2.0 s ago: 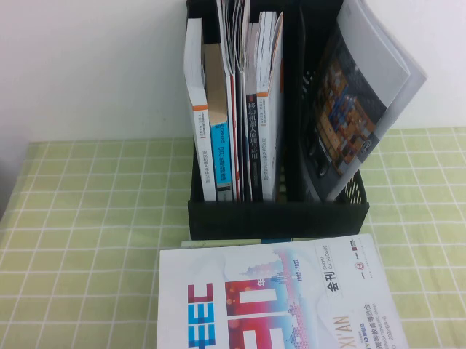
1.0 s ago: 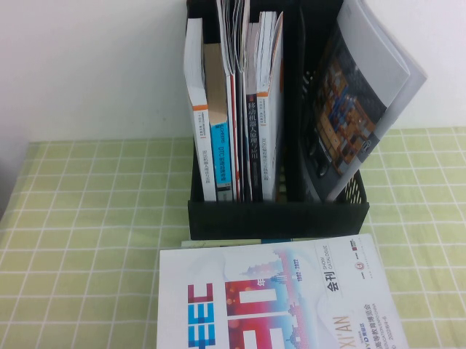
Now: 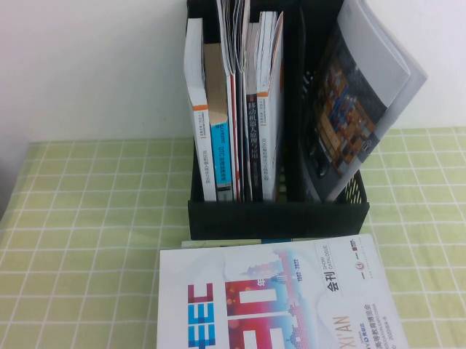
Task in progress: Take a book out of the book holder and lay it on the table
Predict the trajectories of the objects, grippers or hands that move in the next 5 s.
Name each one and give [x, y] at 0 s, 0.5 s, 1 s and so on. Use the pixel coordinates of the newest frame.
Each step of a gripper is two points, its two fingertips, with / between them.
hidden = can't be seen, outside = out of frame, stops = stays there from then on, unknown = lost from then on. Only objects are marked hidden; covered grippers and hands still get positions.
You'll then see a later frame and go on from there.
robot's left gripper: outside outside outside outside [23, 291]/[23, 291] [139, 147]/[139, 147] [261, 69]/[261, 69] [352, 44]/[352, 44] [363, 61]/[363, 61] stops
robot's right gripper: outside outside outside outside outside [434, 175]/[434, 175] [408, 134]/[408, 133] [411, 108]/[413, 108] [399, 83]/[404, 81] [383, 91]/[408, 85] [401, 124]/[429, 111]

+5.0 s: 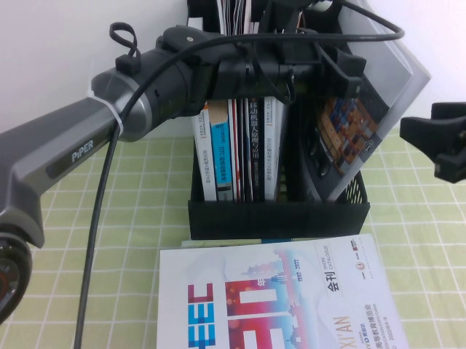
grey robotics brochure with photo covers: [358, 103] [358, 103] [358, 103] [360, 91] [373, 59] [387, 116] [400, 173] [346, 230] [311, 274] [283, 307] [285, 298]
robot's left gripper: [363, 63]/[363, 63] [363, 63]/[363, 63] [363, 63]/[363, 63] [365, 68]/[365, 68] [333, 18]/[333, 18] outside outside [194, 13]/[194, 13] [193, 18]/[193, 18] [189, 12]/[189, 12] [189, 12]/[189, 12]
robot's right gripper: [401, 124]/[429, 111] [385, 127]/[411, 112] [374, 94]/[400, 83] [368, 85]/[370, 85] outside [446, 9]/[447, 7] [428, 131]/[429, 129] [334, 194]/[334, 192] [231, 256]/[231, 254] outside outside

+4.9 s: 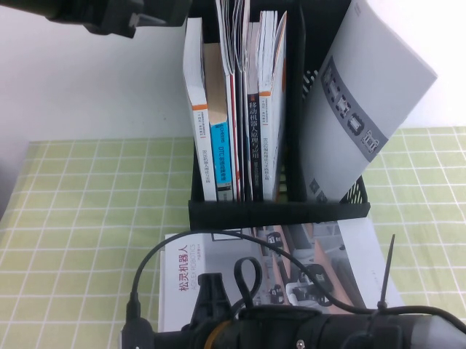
robot's left gripper: [189, 12]/[189, 12] [191, 9]/[191, 9] [151, 50]/[151, 50] [74, 255]/[74, 255] [99, 327]/[99, 327] [105, 344]/[105, 344] [12, 305]/[12, 305] outside stops
robot's right gripper: outside outside [224, 229]/[225, 227] [359, 210]/[360, 209] outside outside outside outside outside outside outside

